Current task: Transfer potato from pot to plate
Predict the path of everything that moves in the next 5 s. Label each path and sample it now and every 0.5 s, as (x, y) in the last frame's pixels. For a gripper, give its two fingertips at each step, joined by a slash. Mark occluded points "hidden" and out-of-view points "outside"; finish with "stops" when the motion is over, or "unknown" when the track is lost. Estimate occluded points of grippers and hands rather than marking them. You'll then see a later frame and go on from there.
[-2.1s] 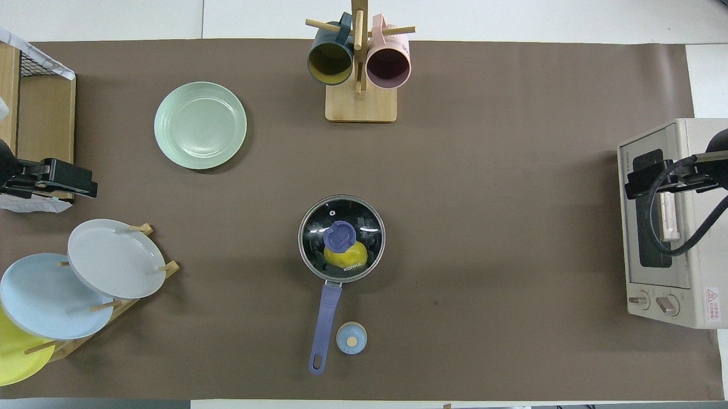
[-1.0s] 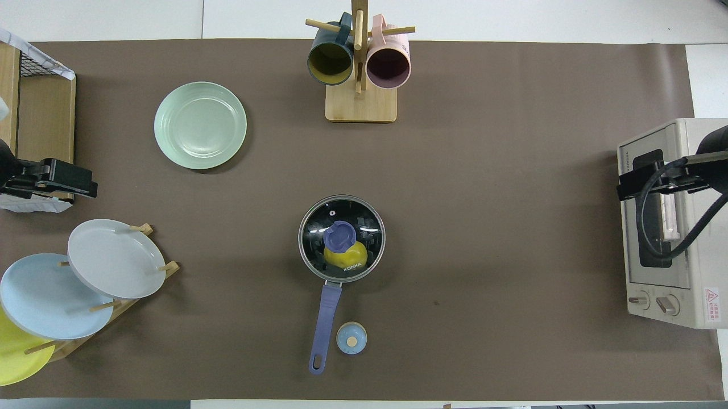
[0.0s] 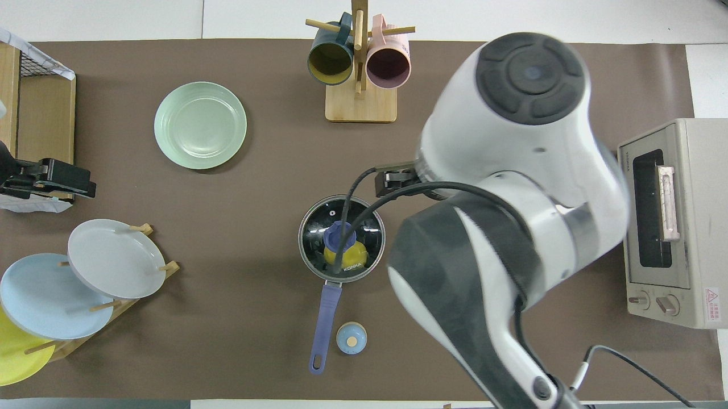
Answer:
glass lid with blue knob: (341, 237) (341, 237) hidden hidden hidden hidden (349, 226) (409, 190) (482, 165) (522, 166) (533, 183)
robot's left gripper: (88, 189)/(27, 191) (88, 189)/(27, 191) (88, 189)/(27, 191) (88, 189)/(27, 191) (88, 189)/(27, 191) (90, 189)/(28, 191) (92, 189)/(30, 190) (127, 175)/(66, 183) (243, 182)/(189, 200) (313, 186)/(268, 205) (345, 191)/(307, 213)
robot's right gripper: (452, 188)/(396, 193) (375, 205)/(323, 209) (355, 218)/(308, 223) (358, 220)/(313, 226) (357, 226)/(318, 232) (354, 227)/(324, 231) (365, 210)/(334, 215) (424, 173)/(392, 182) (500, 145)/(471, 159) (539, 147)/(514, 162) (547, 165)/(523, 179)

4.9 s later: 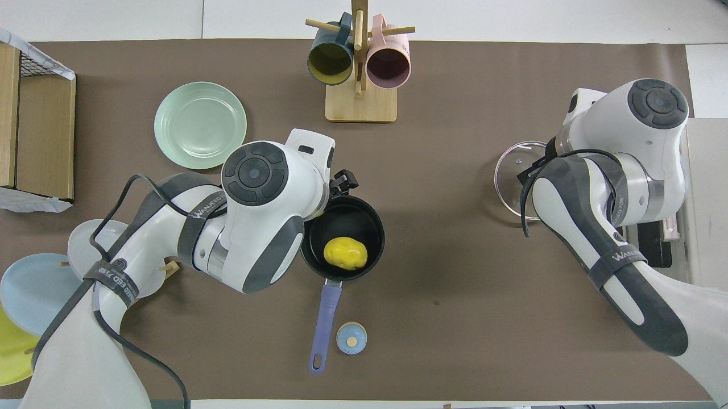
yellow potato: (345, 253) (345, 253) (345, 253) (345, 253) (345, 253) (349, 251) (351, 249) (345, 245) (322, 232) (247, 183) (191, 150)
robot's left gripper: (343, 188)/(304, 211) (350, 205)/(314, 228) (354, 217)/(317, 239) (357, 226)/(323, 250) (364, 233)/(331, 258) (363, 236)/(336, 257) (361, 237)/(338, 255) (356, 230)/(332, 250) (337, 219)/(310, 240) (258, 156)/(229, 179) (192, 135)/(162, 154)
robot's right gripper: (547, 164)/(524, 178) (542, 173)/(520, 187) (545, 170)/(515, 188) (557, 156)/(520, 178) (562, 159)/(518, 178) (567, 171)/(514, 181) (600, 188)/(541, 197) (608, 188)/(549, 196) (637, 194)/(575, 199) (648, 199)/(585, 204) (654, 200)/(590, 205)

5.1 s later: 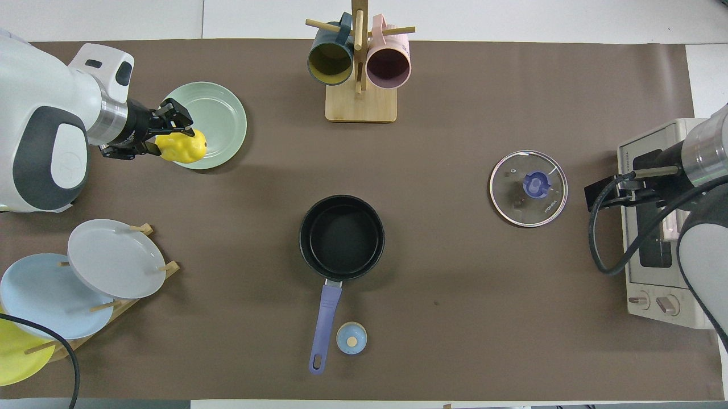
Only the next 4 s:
yellow potato: (181, 145) (178, 139) (196, 139) stops
robot's left gripper: (187, 130)/(158, 148) (185, 125)/(155, 136) (204, 127)/(174, 132) (205, 127)/(172, 131) (189, 126)/(146, 132) (136, 125)/(86, 135) (109, 161)/(51, 171) (123, 176)/(69, 185) (98, 176)/(40, 186)
robot's right gripper: (656, 200)/(592, 205) (666, 200)/(603, 203) (670, 200)/(606, 203) (675, 201)/(611, 202) stops

